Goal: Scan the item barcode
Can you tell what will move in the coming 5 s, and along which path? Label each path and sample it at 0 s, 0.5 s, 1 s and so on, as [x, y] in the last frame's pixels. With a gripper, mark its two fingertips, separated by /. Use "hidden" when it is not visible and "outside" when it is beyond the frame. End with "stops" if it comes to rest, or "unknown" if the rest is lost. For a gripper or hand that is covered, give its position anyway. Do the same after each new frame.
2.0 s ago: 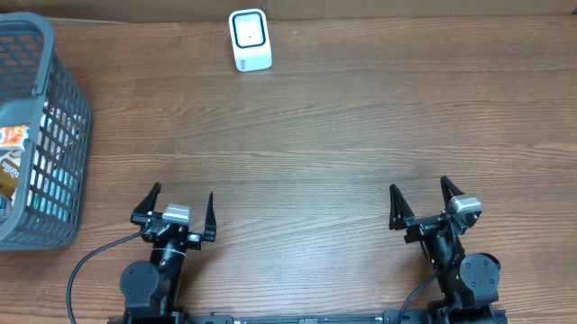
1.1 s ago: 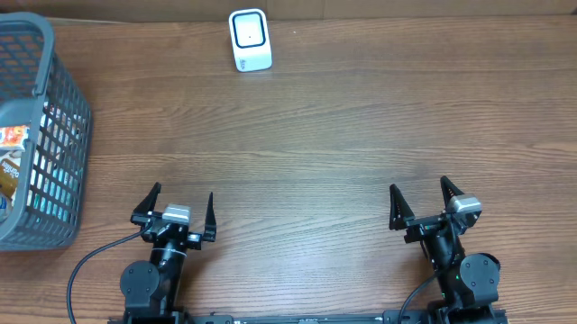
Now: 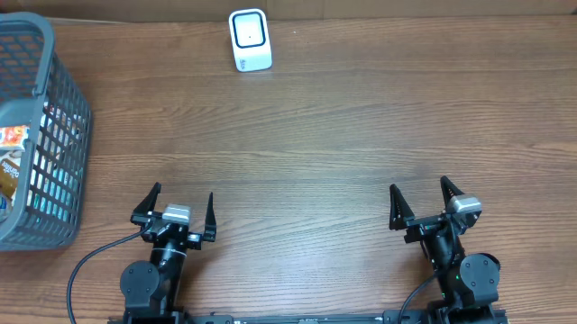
robot's left gripper: [160, 185]/[210, 194] [160, 185]/[210, 194] [160, 185]/[209, 194] [159, 184]/[209, 193] [159, 184]/[208, 192] [152, 182]/[203, 190] [147, 167]/[199, 174] [148, 153]/[201, 162] [159, 137]/[208, 146] [164, 121]/[213, 128] [125, 110]/[179, 101]

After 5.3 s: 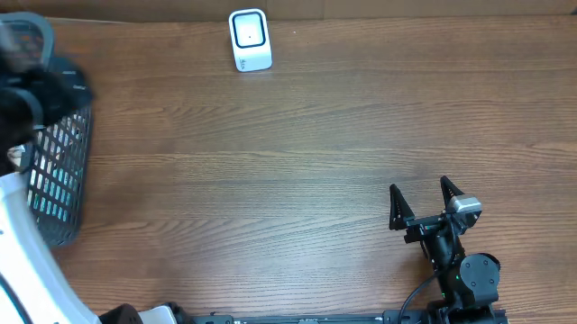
jar with green lid: hidden [2, 207] [2, 207] [2, 207] [2, 207] [2, 207] [2, 207] [2, 207] hidden hidden [18, 83]
robot's left gripper: [18, 112]/[69, 76] outside outside outside outside outside outside outside outside outside outside/[28, 81]

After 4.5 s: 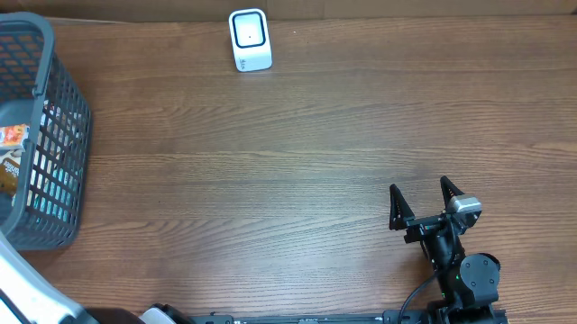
jar with green lid: hidden [18, 83] [173, 98] [241, 122] [297, 140] stops
robot's left gripper: outside outside/[28, 81] [159, 108]/[191, 98] [253, 118]/[281, 119] [283, 131]/[309, 134] [276, 133]/[316, 138] [252, 82]/[300, 89] [37, 69]/[93, 41] outside [11, 201]/[38, 161] [15, 201]/[44, 165]

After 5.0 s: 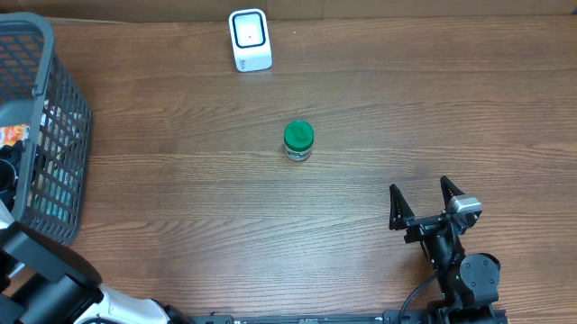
robot's left gripper: [15, 201]/[44, 165] [43, 213]/[67, 183] [53, 197]/[60, 188] [53, 195]/[53, 195] outside [4, 178]/[21, 155] [31, 223]/[51, 192] [39, 219]/[56, 191] [46, 203]/[47, 202] outside [15, 106]/[16, 105]

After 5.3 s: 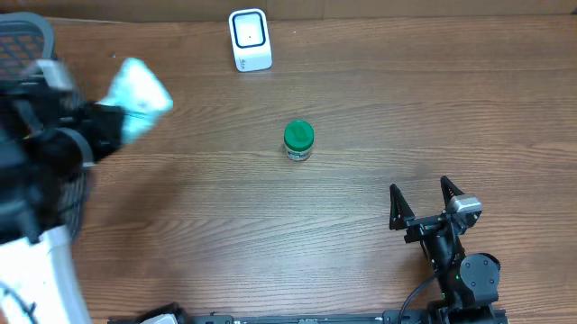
teal plastic packet: [134, 101] [230, 141] [259, 162] stops
robot's left gripper: [136, 117]/[137, 117] [240, 144]/[241, 144] [250, 163]/[251, 163] [243, 162]/[258, 158] [209, 116]/[229, 110] outside/[26, 75] outside outside outside/[9, 196] outside/[20, 196] [14, 203]/[22, 196]

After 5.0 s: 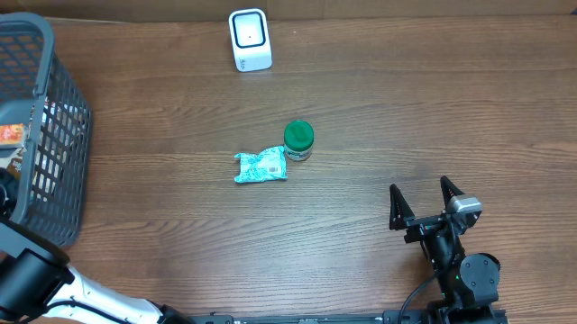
small teal tissue pack: hidden hidden hidden hidden [81, 103] [202, 145] [222, 166] [222, 171] stops
robot's left gripper: [14, 203]/[22, 196] [23, 203]/[23, 202] outside outside [93, 111]/[93, 110] [200, 153]/[200, 153] [212, 169]/[212, 169] [199, 170]/[219, 163] [116, 73]/[150, 60] outside outside/[6, 141]

